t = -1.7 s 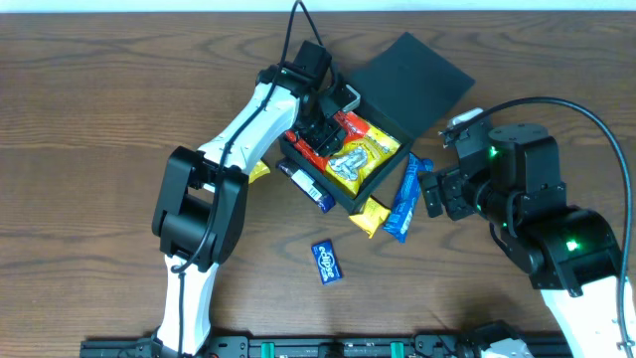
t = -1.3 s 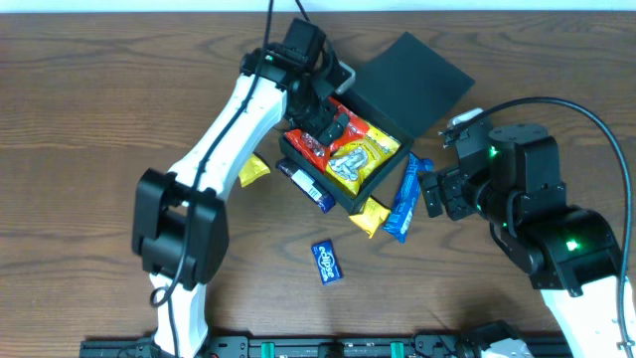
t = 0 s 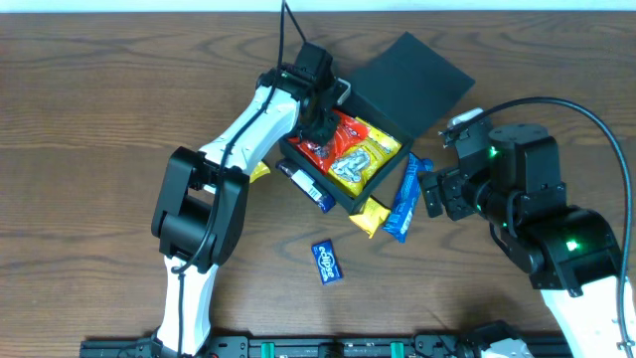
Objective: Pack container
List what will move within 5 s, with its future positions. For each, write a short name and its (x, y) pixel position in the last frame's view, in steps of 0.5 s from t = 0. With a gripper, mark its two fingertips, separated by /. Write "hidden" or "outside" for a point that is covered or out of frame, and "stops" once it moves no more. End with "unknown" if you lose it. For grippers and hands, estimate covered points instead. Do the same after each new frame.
robot's left gripper: (323, 132)/(324, 132) (323, 134)/(324, 135) (310, 103)/(311, 104) (242, 124)/(243, 124) (218, 162)/(219, 161) (213, 157)/(250, 129) (214, 169)/(248, 144) (218, 165)/(254, 142) (215, 169)/(251, 148) (219, 169)/(252, 149) (226, 168)/(250, 152)

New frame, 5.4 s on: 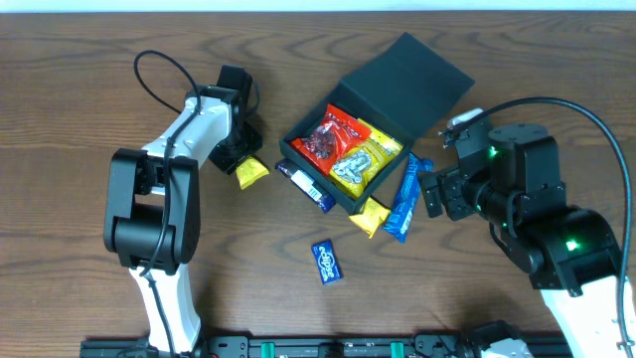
large yellow snack bag: (364, 157) (364, 157) (364, 157) (364, 157) (364, 157) (364, 157) (364, 157) (364, 157) (364, 157) (354, 160) (350, 161)
oblong yellow snack packet: (244, 163) (242, 161) (240, 158) (243, 158) (245, 149) (252, 134) (307, 125) (322, 133) (317, 135) (310, 133) (306, 131)
robot's left gripper: (230, 165)/(246, 155) (232, 162)/(244, 158) (236, 160)/(244, 160) (242, 156)/(247, 158) (247, 145)/(250, 146) (244, 126)/(246, 128) (313, 124)/(314, 126) (322, 136)/(324, 139) (312, 131)/(316, 136) (302, 122)/(322, 147) (297, 128)/(318, 153)

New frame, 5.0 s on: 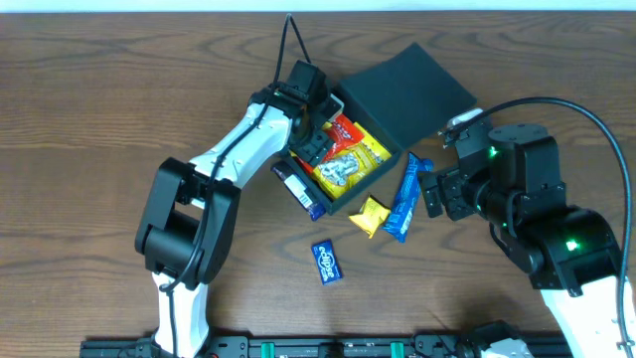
robot's left gripper: (297, 128)/(318, 153) (300, 109)/(316, 127) (326, 178)/(341, 201) (355, 176)/(373, 207) (359, 184)/(378, 212) (357, 189)/(378, 222) (352, 197)/(369, 224) (355, 201)/(367, 220) (358, 203)/(369, 220) (362, 199)/(374, 216) (360, 194)/(377, 220)

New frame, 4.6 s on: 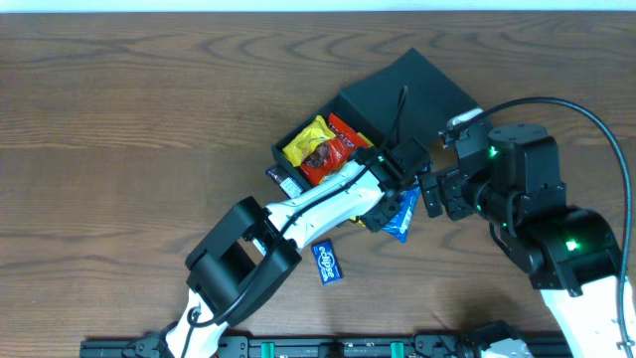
black box with open lid: (378, 132) (378, 132) (374, 130) (370, 127) (367, 121) (357, 110) (344, 102) stops
red snack bag: (332, 149) (332, 149) (327, 144) (322, 137) (319, 131) (316, 124) (313, 121) stops
large yellow snack bag: (353, 169) (353, 169) (349, 164) (345, 159) hidden (340, 143) (338, 136) hidden hidden hidden hidden
oblong yellow snack packet: (308, 140) (308, 140) (304, 133) (300, 124) (298, 120) (293, 115) (287, 116) stops
robot's left gripper: (363, 199)/(373, 216) (360, 193)/(378, 220) (354, 181)/(371, 208) (347, 157)/(365, 180) (346, 165)/(351, 172) (356, 144)/(358, 146) (359, 134)/(361, 135) (352, 120)/(362, 125) (350, 143)/(368, 160) (343, 133)/(376, 167) (344, 132)/(377, 167)
robot's right gripper: (420, 174)/(476, 153) (420, 174)/(476, 153) (420, 174)/(476, 153) (420, 174)/(476, 153) (420, 174)/(476, 153) (420, 174)/(476, 153) (420, 174)/(476, 153) (420, 174)/(476, 153) (420, 174)/(476, 153) (427, 201)/(481, 179) (444, 196)/(498, 166)

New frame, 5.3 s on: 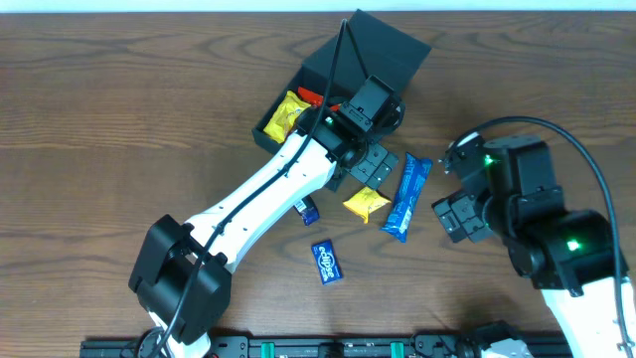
robot's left gripper: (344, 132)/(377, 167) (347, 136)/(379, 171) (357, 155)/(385, 192) (359, 162)/(382, 201) (358, 171)/(383, 207) (361, 176)/(386, 212) (357, 185)/(377, 216) (360, 191)/(371, 207) (361, 193)/(368, 203) stops
robot's right gripper: (443, 203)/(497, 174) (480, 218)/(544, 198) (472, 218)/(530, 205) stops

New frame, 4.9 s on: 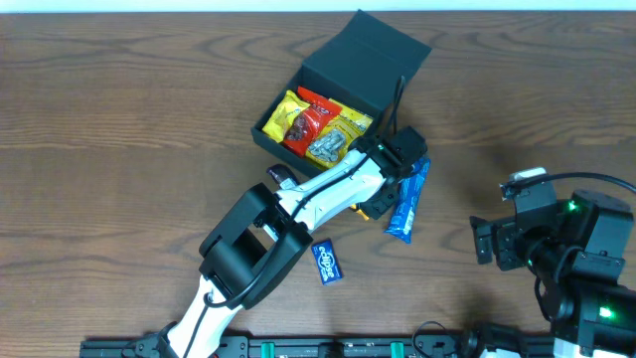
small square yellow packet: (370, 201) hidden hidden hidden (299, 137) hidden hidden hidden (302, 142) hidden hidden
robot's left gripper: (363, 191)/(369, 201) (372, 174)/(380, 184) (353, 141)/(361, 151) (307, 125)/(316, 134) (305, 118)/(315, 126) (293, 130)/(303, 138) (295, 131)/(310, 143) (296, 112)/(321, 131) (281, 118)/(325, 130) (288, 162)/(338, 173) (271, 211)/(321, 212)

